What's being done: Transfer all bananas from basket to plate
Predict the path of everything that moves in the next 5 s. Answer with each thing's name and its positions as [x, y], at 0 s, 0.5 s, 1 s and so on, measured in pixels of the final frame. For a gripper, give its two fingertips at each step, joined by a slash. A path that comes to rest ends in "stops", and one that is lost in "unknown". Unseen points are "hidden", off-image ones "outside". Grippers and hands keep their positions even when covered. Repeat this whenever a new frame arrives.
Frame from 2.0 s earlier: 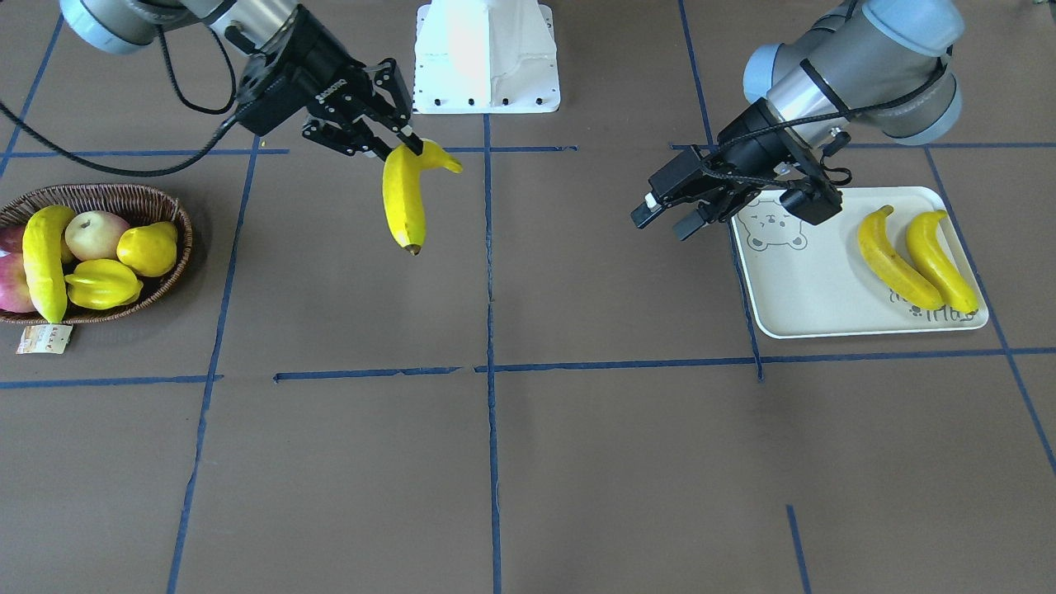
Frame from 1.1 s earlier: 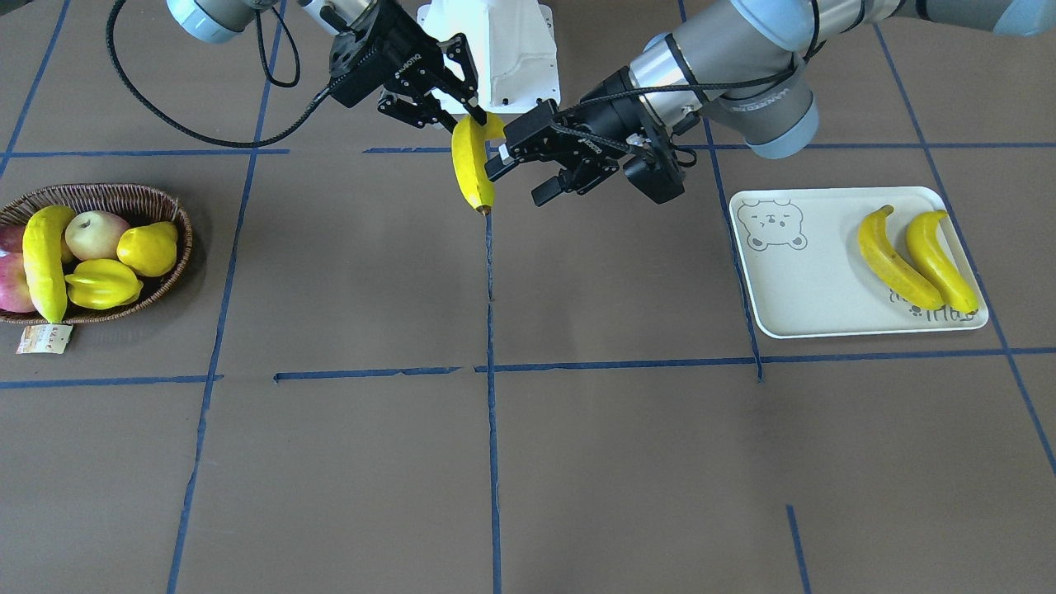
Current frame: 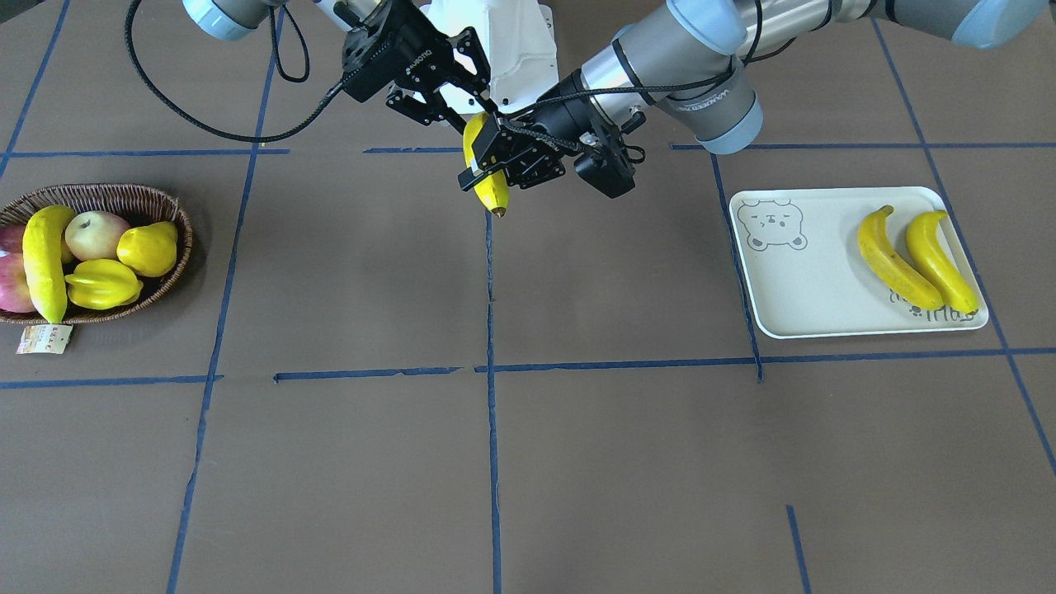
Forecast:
yellow banana: [485, 167] [591, 199] [696, 231] [784, 257] [806, 266] [829, 274] [848, 280] stops
robot's left gripper: [476, 193]/[460, 185] [493, 207]/[477, 199] [658, 274]/[644, 275] [804, 292]/[792, 298] [850, 300]/[838, 308] [865, 305]/[850, 313] [877, 286]/[840, 302] [886, 265]/[850, 278] [851, 259]/[812, 267] [834, 256]/[793, 263] [817, 258]/[775, 264]
robot's right gripper: [494, 115]/[472, 130] [502, 92]/[452, 126] [475, 103]/[421, 134] [431, 133]/[371, 151] [413, 148]/[352, 162] [407, 152]/[345, 166] [359, 167]/[294, 177] [191, 172]/[118, 187] [79, 171]/[6, 185] [46, 206]/outside [72, 215]/[11, 224]

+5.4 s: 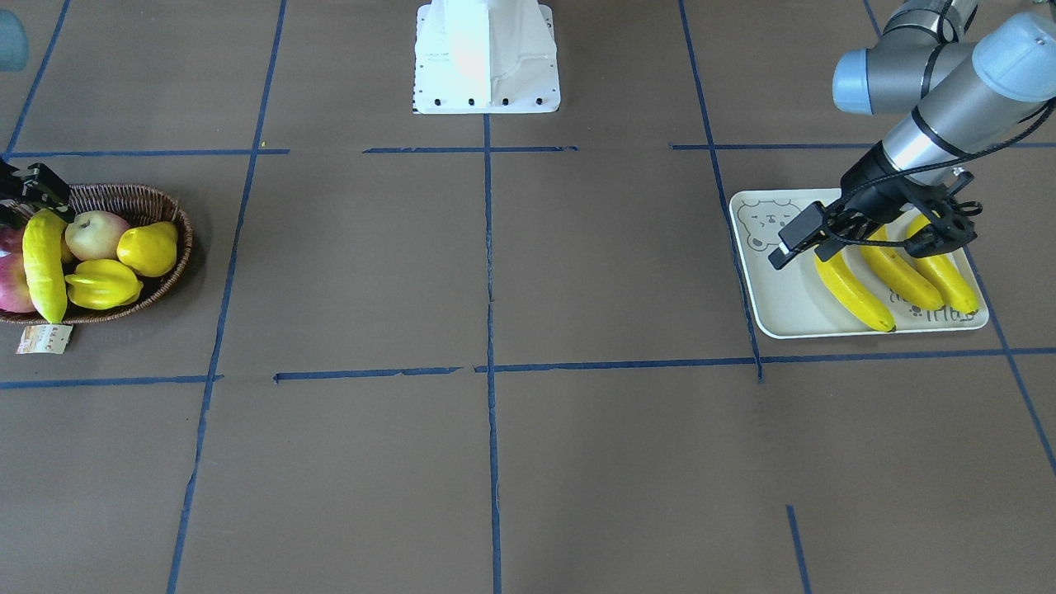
bright yellow banana: [45, 261] [28, 223] [11, 185] [122, 192] [271, 213] [375, 211] [440, 190] [469, 181] [472, 180] stops
robot's left gripper: [816, 258]/[774, 265] [815, 258]/[773, 264] [813, 253]/[771, 259] [804, 251]/[762, 257] [722, 237]/[683, 239] [601, 202]/[560, 189] [533, 195]/[484, 174] [499, 190]/[447, 167] [490, 187]/[441, 165] [472, 187]/[453, 178] [474, 188]/[455, 180]
robot's right gripper: [74, 217]/[21, 224] [52, 222]/[28, 225] [9, 185]/outside [72, 178]/[50, 187] [279, 189]/[259, 198] [420, 152]/[402, 164] [471, 133]/[453, 147] [480, 129]/[462, 143] [481, 128]/[463, 142] [482, 126]/[463, 141] [490, 106]/[443, 143]

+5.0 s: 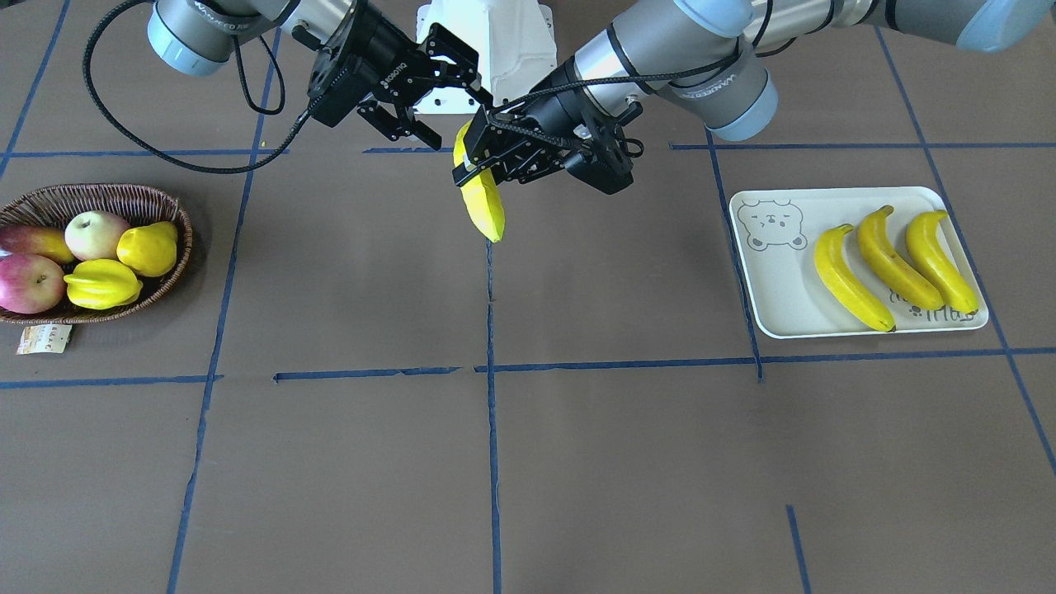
bright yellow banana: [478, 183] [562, 222] [699, 238] [779, 249] [799, 255] [800, 263] stops
robot's left gripper: [475, 189]/[456, 181] [558, 238]/[540, 237] [721, 259]/[702, 263] [789, 261]/[771, 268] [800, 266]/[782, 275] [816, 256]/[767, 274] [898, 261]/[838, 271] outside/[1024, 260] outside outside outside
robot's right gripper: [490, 106]/[442, 143] [449, 125]/[401, 159] [300, 198]/[244, 221] [169, 241]/[98, 259] [117, 246]/[43, 264] [79, 267]/[3, 280] [2, 297]/outside outside outside outside outside

